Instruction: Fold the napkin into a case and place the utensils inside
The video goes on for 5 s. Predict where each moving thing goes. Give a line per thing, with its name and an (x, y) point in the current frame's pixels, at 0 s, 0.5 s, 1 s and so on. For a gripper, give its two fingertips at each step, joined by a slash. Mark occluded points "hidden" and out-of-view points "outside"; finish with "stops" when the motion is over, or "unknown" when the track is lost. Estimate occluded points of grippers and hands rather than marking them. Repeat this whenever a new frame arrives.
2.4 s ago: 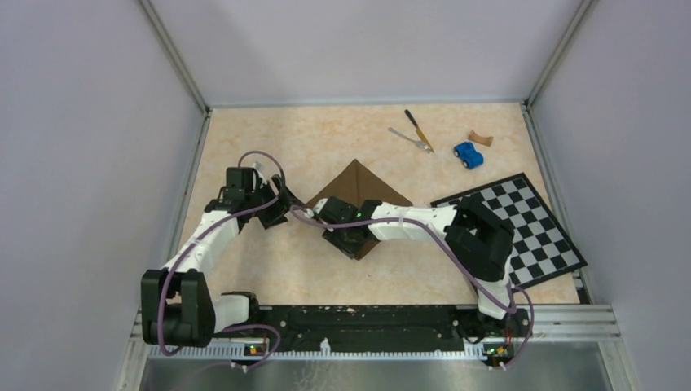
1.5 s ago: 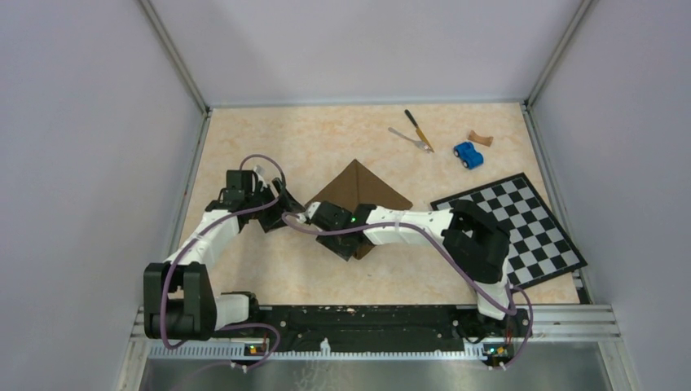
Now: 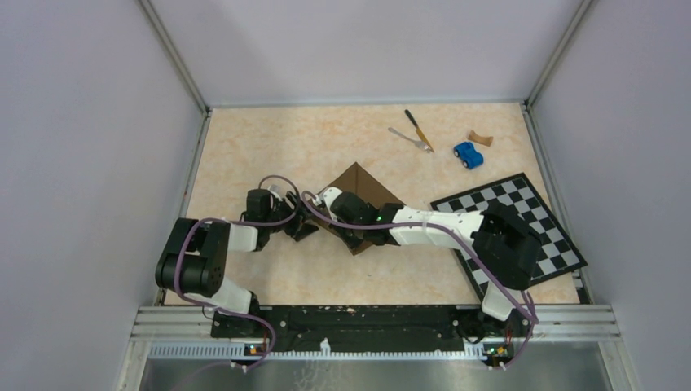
brown cloth napkin: (355, 208) (355, 211) (354, 214) (354, 214) (336, 219) (294, 229) (284, 227) (305, 217) stops
robot's left gripper: (317, 226)/(324, 213) (318, 217)/(318, 217) (317, 221)/(317, 221) (316, 220)/(316, 220) (313, 220)/(313, 220) (252, 182)/(252, 182) (316, 206)/(316, 206) (322, 177)/(346, 174) (336, 231)/(347, 232) (342, 238)/(345, 238) (353, 235)/(353, 235)
robot's right gripper: (345, 237)/(345, 237) (346, 241)/(347, 240) (329, 249)/(341, 233) (330, 245)/(339, 232) (338, 241)/(338, 241) (256, 230)/(256, 230) (320, 235)/(320, 235) (343, 243)/(350, 242) (351, 236)/(356, 236) (352, 238)/(352, 238) (351, 241)/(351, 241)

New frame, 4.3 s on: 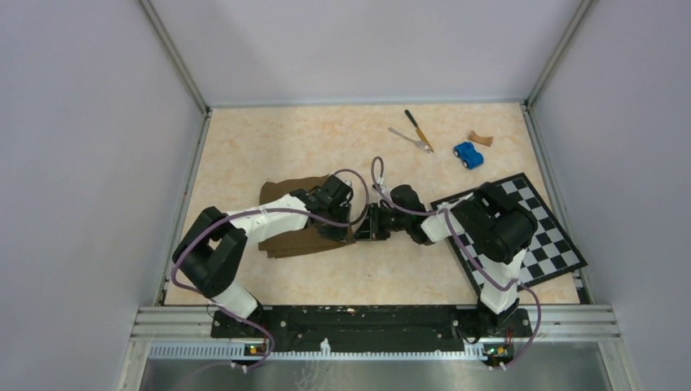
robot's left gripper: (339, 239)/(346, 240) (346, 236)/(346, 236) (353, 241)/(353, 241) (333, 223)/(353, 225) (341, 189)/(353, 188) (343, 191)/(349, 191) (345, 192)/(345, 192) (344, 189)/(344, 189) (347, 191)/(347, 191) (348, 186)/(351, 186) (351, 196)/(351, 196)
robot's right gripper: (352, 238)/(353, 238) (351, 238)/(351, 238) (351, 244)/(351, 244) (347, 256)/(350, 257) (362, 206)/(367, 208) (356, 197)/(359, 199) (351, 196)/(351, 197) (351, 192)/(351, 192) (349, 188)/(349, 188) (364, 197)/(368, 199) (337, 242)/(339, 242)

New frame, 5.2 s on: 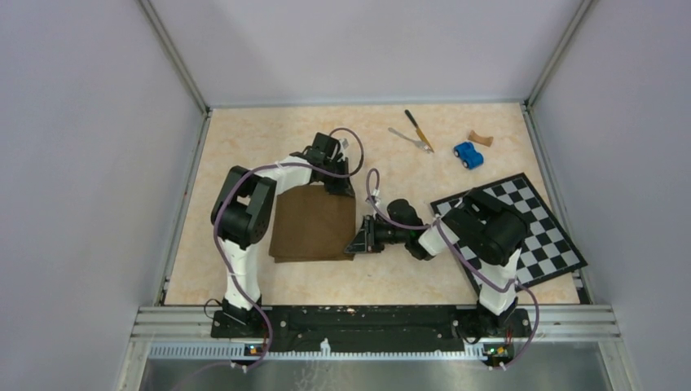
brown cloth napkin: (313, 223) (320, 217) (331, 217) (335, 219) stops
robot's left gripper: (353, 194)/(353, 194) (354, 187)/(354, 187) (362, 182)/(362, 182) (330, 167)/(341, 164) (305, 210)/(308, 208) (293, 200)/(311, 191) (247, 206)/(264, 187) (246, 215)/(261, 195) (255, 225)/(269, 205) (288, 235)/(294, 214) (283, 231)/(292, 209)
robot's right gripper: (345, 250)/(347, 250) (346, 244)/(349, 244) (368, 237)/(371, 237) (375, 222)/(381, 220) (378, 226)/(383, 226) (346, 229)/(367, 216) (317, 278)/(333, 257) (324, 272)/(334, 260) (330, 261)/(330, 261) (337, 247)/(337, 247) (330, 252)/(335, 248)

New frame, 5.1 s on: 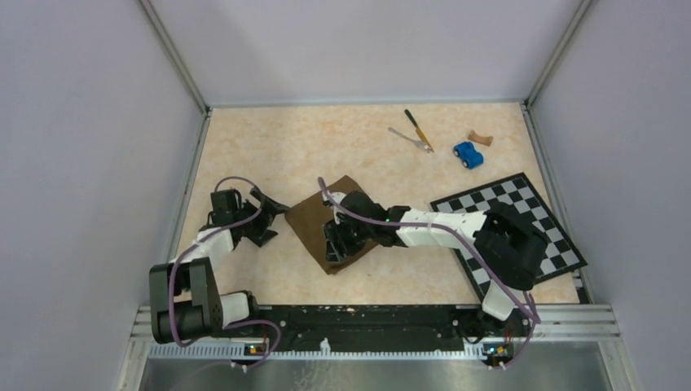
robot's left gripper: (277, 231)/(288, 209) (261, 237)/(277, 216) (259, 237)/(274, 215) (270, 232)/(283, 212) (288, 230)/(296, 211) (293, 219)/(297, 209) (292, 214)/(299, 202) (297, 208)/(297, 208) (294, 215)/(294, 215) (299, 217)/(299, 217) (302, 213)/(302, 213)
robot's right gripper: (326, 260)/(337, 253) (314, 271)/(328, 255) (325, 271)/(333, 261) (331, 259)/(331, 259) (335, 245)/(335, 245) (333, 240)/(333, 240) (334, 246)/(334, 246) (332, 246)/(332, 246) (336, 265)/(336, 265) (350, 262)/(350, 262) (356, 258)/(365, 253)

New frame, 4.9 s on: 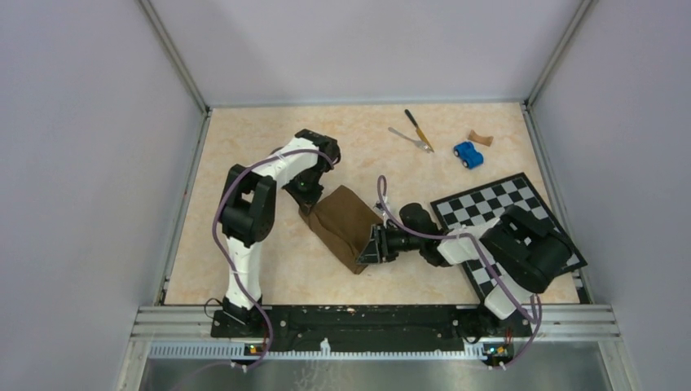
brown cloth napkin: (345, 228) (348, 228) (349, 227) (349, 227) (348, 226) (348, 225) (353, 225) (359, 226) (362, 226) stops
robot's left gripper: (304, 214)/(304, 214) (302, 211)/(302, 211) (302, 209)/(302, 209) (302, 209)/(302, 209) (303, 210)/(303, 210) (302, 210)/(314, 201) (299, 191)/(323, 176) (303, 205)/(323, 194) (325, 201)/(327, 199) (337, 204)/(337, 204) (337, 203)/(337, 203)
robot's right gripper: (356, 260)/(361, 259) (338, 232)/(350, 220) (319, 244)/(334, 227) (322, 241)/(340, 222) (332, 235)/(333, 234) (344, 235)/(344, 235) (346, 234)/(346, 234) (355, 236)/(355, 236) (359, 236)/(359, 236) (360, 236)/(360, 236) (361, 231)/(365, 230)

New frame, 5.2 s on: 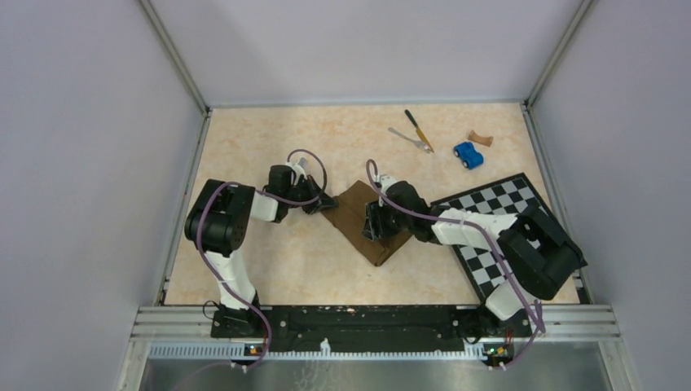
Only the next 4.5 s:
brown cloth napkin: (368, 221) (369, 220) (370, 219) (370, 219) (370, 218) (369, 217) (368, 214) (357, 228) stops
robot's left gripper: (337, 203)/(337, 203) (337, 202)/(337, 202) (338, 201)/(338, 201) (338, 200)/(338, 200) (339, 199)/(339, 199) (339, 199)/(339, 199) (337, 192)/(346, 187) (324, 188)/(340, 183) (346, 247)/(369, 245) (372, 254)/(394, 255)
robot's right gripper: (363, 232)/(375, 228) (375, 244)/(386, 237) (381, 238)/(391, 232) (321, 232)/(329, 227) (354, 249)/(361, 247) (375, 252)/(380, 252) (376, 218)/(381, 218) (344, 255)/(351, 254) (408, 211)/(425, 216) (411, 218)/(428, 222)

